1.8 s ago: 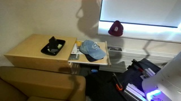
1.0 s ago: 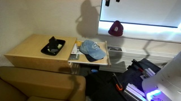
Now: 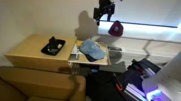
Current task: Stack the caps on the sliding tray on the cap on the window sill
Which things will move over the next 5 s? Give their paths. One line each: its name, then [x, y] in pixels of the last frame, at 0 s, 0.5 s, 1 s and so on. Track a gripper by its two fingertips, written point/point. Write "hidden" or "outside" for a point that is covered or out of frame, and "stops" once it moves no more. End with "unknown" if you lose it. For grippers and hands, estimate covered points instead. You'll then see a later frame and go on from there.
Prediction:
light blue denim cap: [92, 49] [92, 49] [92, 49] [92, 50] [92, 50] [93, 49] [97, 44] [107, 32] [117, 21] [120, 19] [121, 20]
navy Cal cap: [93, 52] [93, 52] [93, 52] [93, 52] [93, 52] [93, 52] [93, 52] [95, 52] [97, 51] stops
gripper: [108, 21]/[98, 25] [98, 35]/[90, 38] [97, 38]/[89, 40] [96, 45]/[89, 48] [94, 47]/[90, 49] [93, 46]/[93, 47] [97, 40]/[96, 40] [111, 23]/[111, 23] [121, 16]/[121, 16] [124, 15]/[124, 15] [123, 17]/[123, 17]

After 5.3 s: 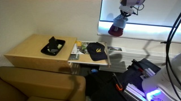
light blue denim cap: [120, 21] [119, 22] [118, 24] [118, 25] [118, 26] [119, 25] [119, 26] [119, 27] stops
gripper: [123, 18]/[123, 18] [123, 18]/[123, 17] [122, 20]/[121, 20] [122, 23]/[121, 23] [122, 23]/[121, 22] [123, 22]/[122, 22] [124, 26]/[121, 24] [123, 26]/[116, 23] [120, 19]/[112, 17] [119, 19]/[112, 18] [118, 15]/[110, 14]

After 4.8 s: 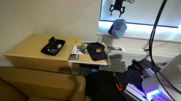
gripper: [119, 18]/[111, 16] [113, 19]/[105, 17] [106, 30]/[100, 29] [95, 35]/[89, 36] [94, 35]/[87, 36] [101, 42]/[93, 44] [103, 45]/[95, 47] [104, 44]/[97, 46] [101, 48]/[93, 49] [101, 50]/[96, 50] [100, 50]/[99, 50]

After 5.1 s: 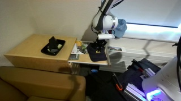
navy Cal cap: [97, 52] [97, 52] [97, 52] [97, 52] [97, 52] [98, 50] [105, 41] [119, 25] [122, 22] [122, 23] [121, 25]
gripper: [100, 50]/[98, 50] [101, 46]/[95, 47] [98, 45]/[91, 47] [98, 50]/[92, 52] [95, 51]/[93, 52] [95, 50]/[94, 50] [101, 39]/[101, 39] [117, 23]/[116, 23] [120, 19]/[120, 19] [123, 15]/[123, 15] [118, 21]/[118, 21]

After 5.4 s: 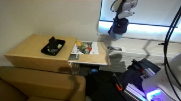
navy Cal cap: [120, 26] [120, 27] [120, 27] [120, 28] [118, 30] stops
gripper: [117, 25]/[117, 25] [120, 25]/[117, 25] [120, 24]/[114, 23] [119, 26]/[112, 25] [117, 33]/[110, 33] [117, 36]/[110, 36] [116, 43]/[108, 42] [116, 41]/[108, 40] [121, 36]/[113, 35] [121, 36]/[113, 35] [124, 39]/[116, 38]

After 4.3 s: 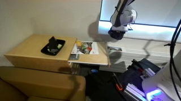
wooden sliding tray: [90, 53] [90, 53] [90, 53] [90, 53] [90, 53] [90, 53] [90, 53] [90, 53] [90, 53] [90, 53] [78, 53]
printed brochure: [85, 48] [85, 48] [85, 48] [85, 48] [85, 48] [85, 48] [85, 48] [85, 48] [85, 48] [85, 48] [73, 47]
gripper: [121, 35]/[113, 34] [123, 39]/[115, 38] [124, 40]/[116, 39] [125, 41]/[117, 40] [125, 41]/[117, 40] [127, 37]/[120, 35] [124, 40]/[116, 38] [122, 48]/[114, 47] [123, 50]/[114, 49] [119, 53]/[110, 53] [106, 56]/[98, 55]

